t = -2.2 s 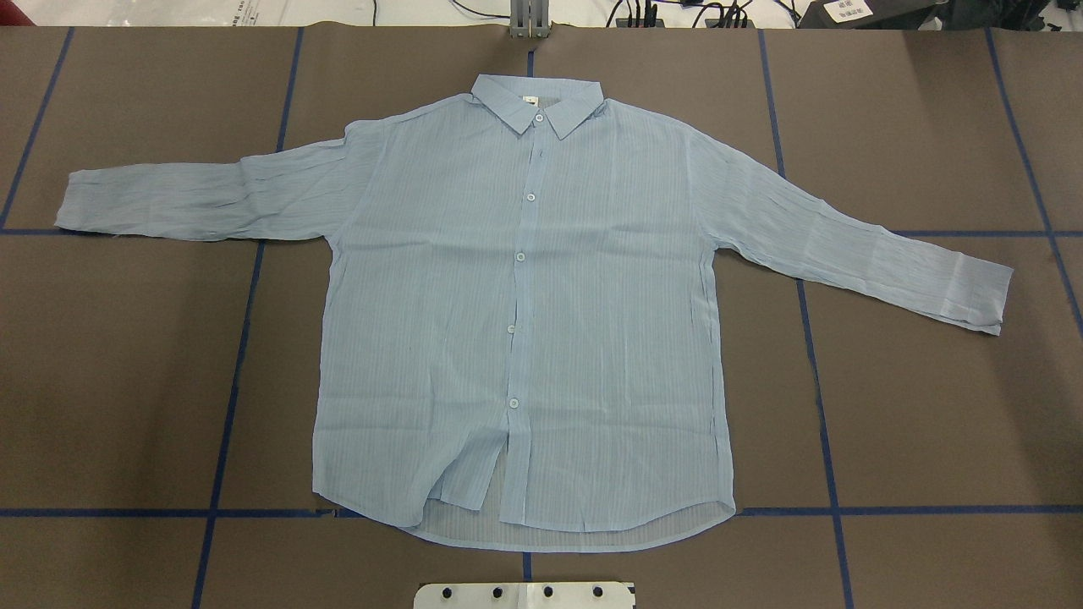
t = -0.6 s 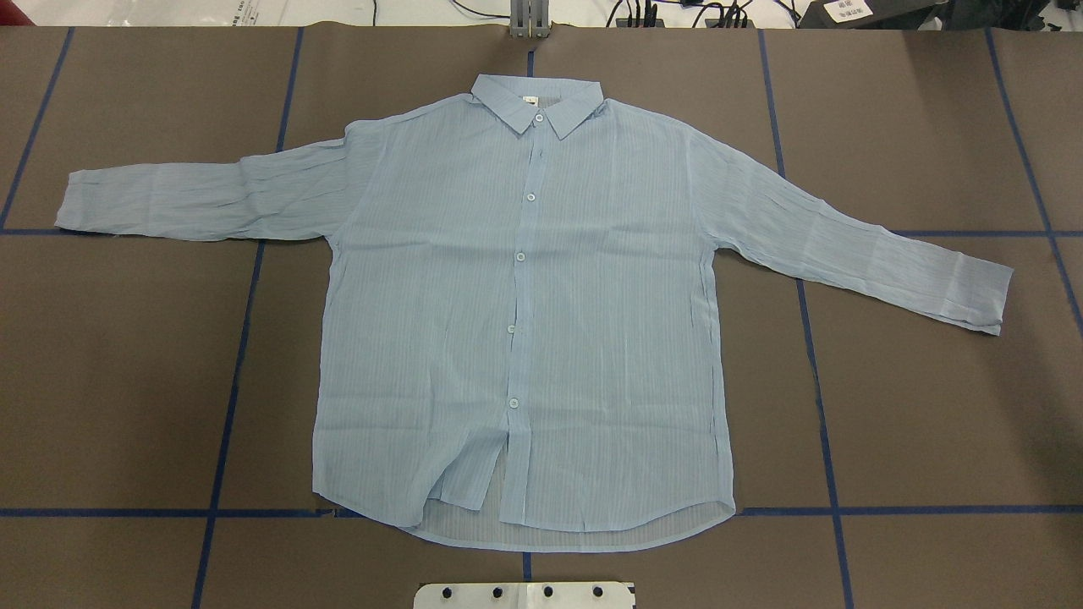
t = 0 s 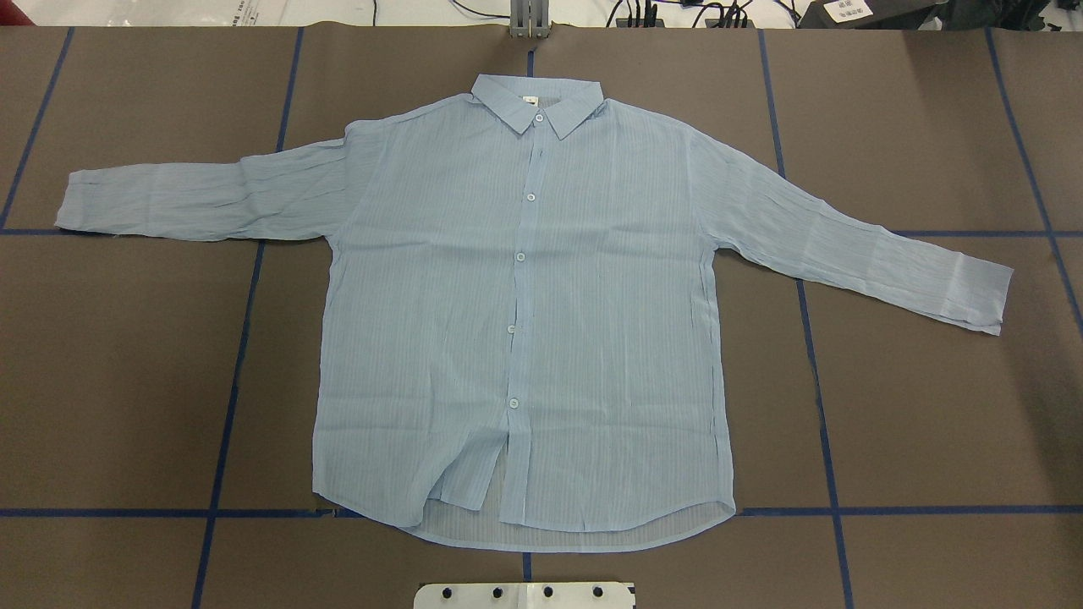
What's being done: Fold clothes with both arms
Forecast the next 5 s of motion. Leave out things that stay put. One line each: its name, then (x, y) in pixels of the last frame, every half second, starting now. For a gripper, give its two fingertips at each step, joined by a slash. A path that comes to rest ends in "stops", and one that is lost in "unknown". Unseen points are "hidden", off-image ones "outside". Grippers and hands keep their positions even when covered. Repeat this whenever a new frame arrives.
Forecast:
robot's right gripper: outside (1040, 255)/outside (990, 286)/(1043, 280) (979, 308)/(1030, 301) (974, 315)/(1019, 309) (973, 318)/(1012, 312) (973, 320)/(1008, 315) (978, 320)/(1000, 317) (990, 314)/(991, 314) (970, 272)/(970, 272) (824, 190)/(824, 190)

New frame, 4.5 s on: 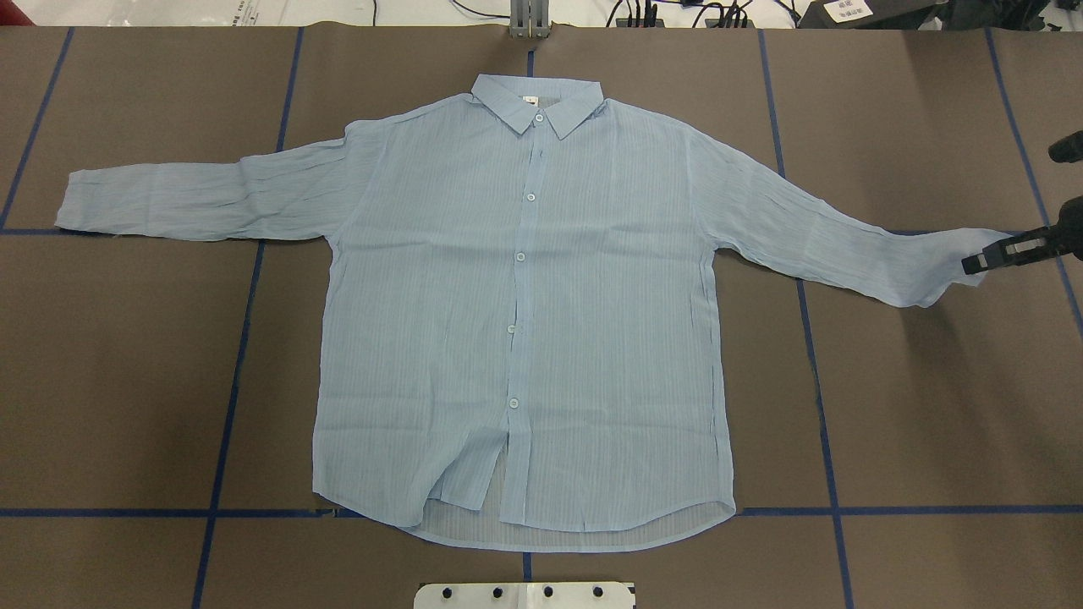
light blue button-up shirt: (530, 303) (517, 303) (505, 306) stops
robot's right gripper: (963, 266)/(964, 265) (806, 184)/(806, 184) (607, 133)/(607, 133) (504, 141)/(504, 141) (458, 170)/(459, 170) (447, 182)/(448, 182) (423, 189)/(436, 188) (361, 173)/(422, 170) (391, 175)/(457, 176) (484, 181)/(549, 179) (618, 186)/(684, 174)

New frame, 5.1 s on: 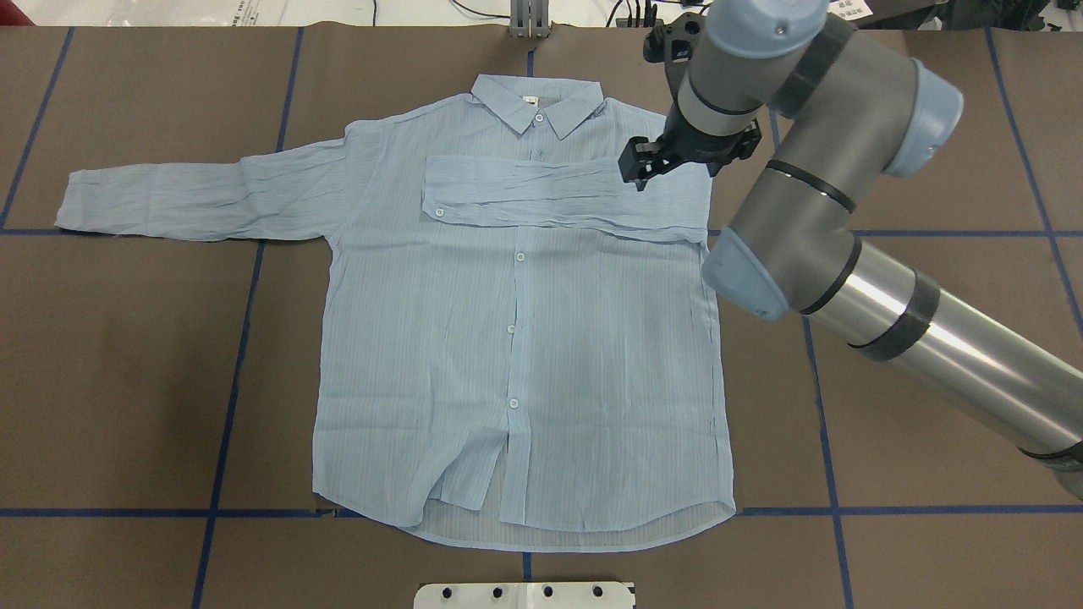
robot's left gripper: outside outside outside/(29, 216) outside/(36, 219) outside/(35, 228) (8, 247)/(68, 250) (37, 230)/(94, 233) (42, 220)/(94, 223) (41, 222)/(88, 225) (41, 224)/(81, 227) (41, 222)/(75, 224)
robot's right gripper: (645, 185)/(711, 171) (757, 186)/(821, 167) (802, 194)/(865, 176) (828, 195)/(891, 178) (846, 204)/(910, 187) stops

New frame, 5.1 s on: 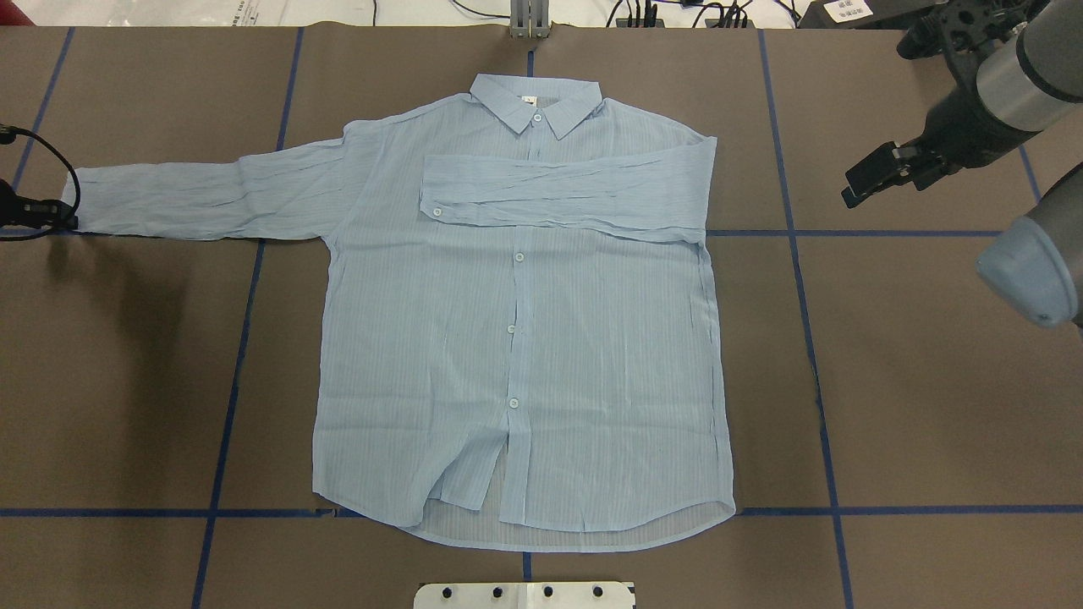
robot's left gripper: (38, 220)/(72, 222) (26, 208)/(61, 209) (30, 209)/(65, 211) (32, 210)/(67, 211) (32, 211)/(67, 212) (33, 213)/(67, 214) (36, 217)/(70, 218) (44, 221)/(73, 222) (64, 216)/(65, 216) (90, 181)/(91, 181) (208, 114)/(209, 114)
robot's right gripper: (848, 201)/(912, 184) (849, 200)/(913, 184) (853, 201)/(917, 184) (855, 201)/(919, 185) (855, 201)/(919, 184) (855, 201)/(920, 184) (856, 201)/(921, 184) (857, 199)/(922, 182) (860, 197)/(925, 180) (875, 206)/(941, 191) (919, 244)/(986, 231)

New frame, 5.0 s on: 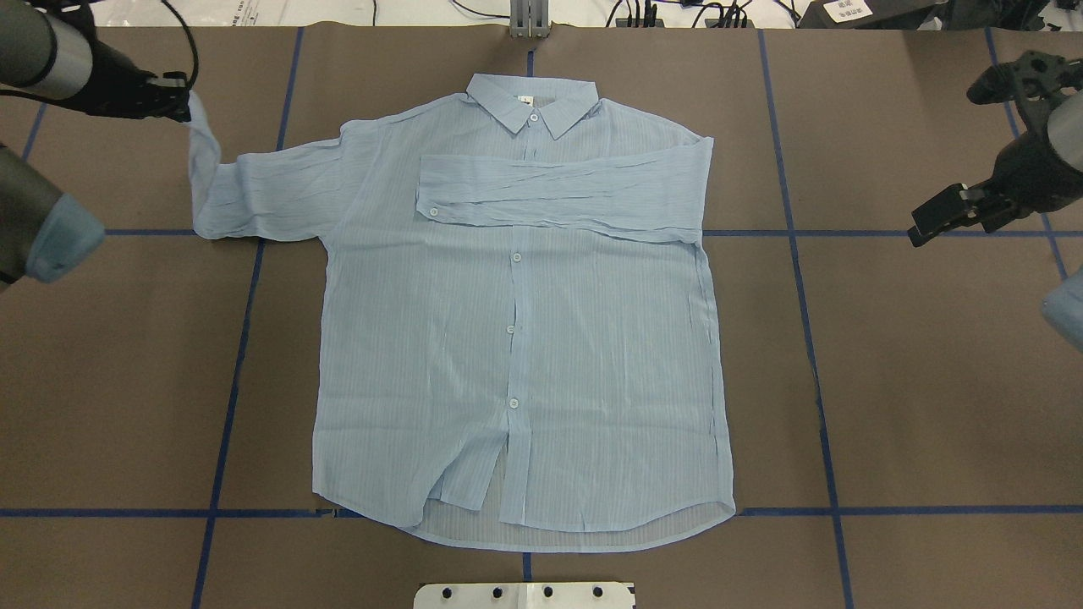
light blue button-up shirt: (506, 308) (516, 312) (526, 316) stops
robot's left gripper: (188, 116)/(189, 116) (424, 129)/(425, 128) (562, 155)/(563, 154) (590, 197)/(592, 196) (673, 308)/(691, 300) (600, 302)/(660, 279) (458, 287)/(521, 271) (338, 325)/(403, 316) (299, 341)/(366, 333) stops
robot's right gripper: (914, 240)/(982, 227) (946, 265)/(1015, 253) (950, 266)/(1020, 254) (949, 266)/(1018, 254) (943, 263)/(1012, 251) (938, 259)/(1006, 247) (874, 264)/(940, 261) (765, 347)/(832, 350) (696, 456)/(764, 459) (666, 504)/(733, 505) (669, 486)/(736, 488)

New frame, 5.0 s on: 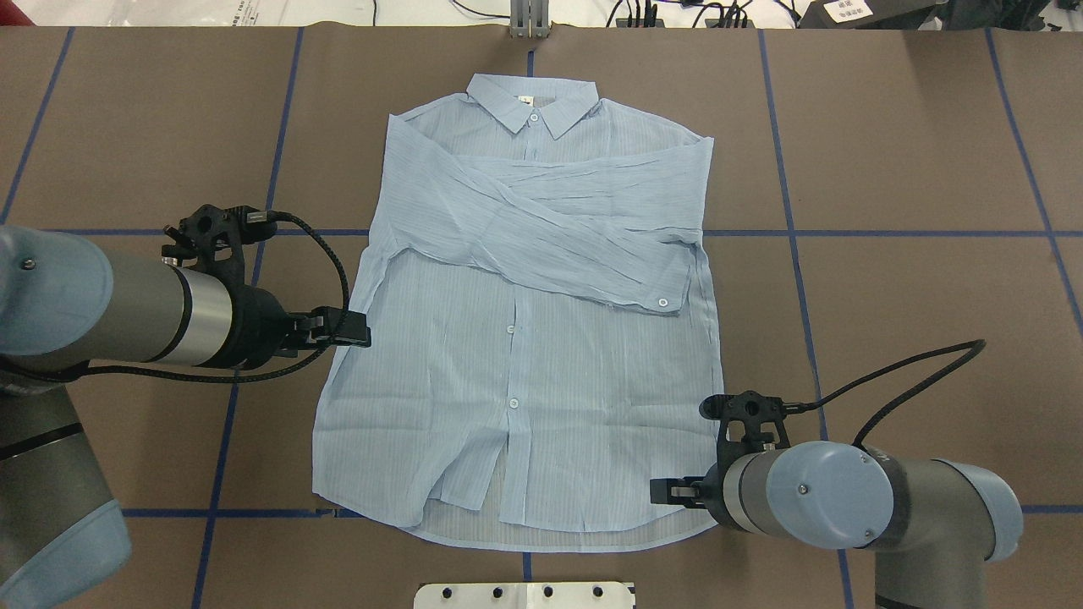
robot's right gripper: (668, 488)/(734, 490) (683, 475)/(749, 478) (693, 478)/(751, 481) (699, 483)/(748, 486) (707, 488)/(746, 491) (711, 490)/(747, 493) (711, 493)/(745, 495) (712, 494)/(744, 496) (727, 497)/(727, 497) (718, 491)/(718, 491) (703, 470)/(703, 470)

